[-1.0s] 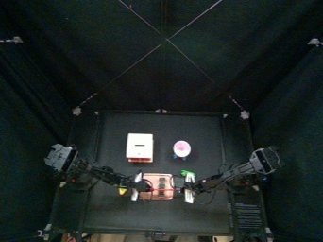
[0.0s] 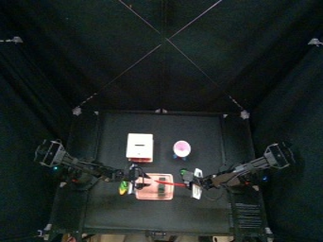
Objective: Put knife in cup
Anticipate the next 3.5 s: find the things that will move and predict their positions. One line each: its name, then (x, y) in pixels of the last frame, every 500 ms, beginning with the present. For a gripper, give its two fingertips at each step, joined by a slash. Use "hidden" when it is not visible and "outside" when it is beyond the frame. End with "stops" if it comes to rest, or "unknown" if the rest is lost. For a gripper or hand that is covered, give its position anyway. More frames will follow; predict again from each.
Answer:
red plastic knife: (171, 183) (180, 167) (188, 152) (191, 147) (190, 146) (188, 149) (186, 149) (184, 148)
robot's left gripper: (150, 176)/(149, 187) (141, 165)/(141, 176) (136, 165)/(136, 175) stops
robot's right gripper: (184, 187)/(184, 186) (190, 177)/(191, 176) (198, 161)/(198, 160) (202, 157)/(202, 156) (202, 154)/(202, 154) (201, 156)/(202, 155) (199, 155)/(199, 154) (196, 154)/(199, 151)

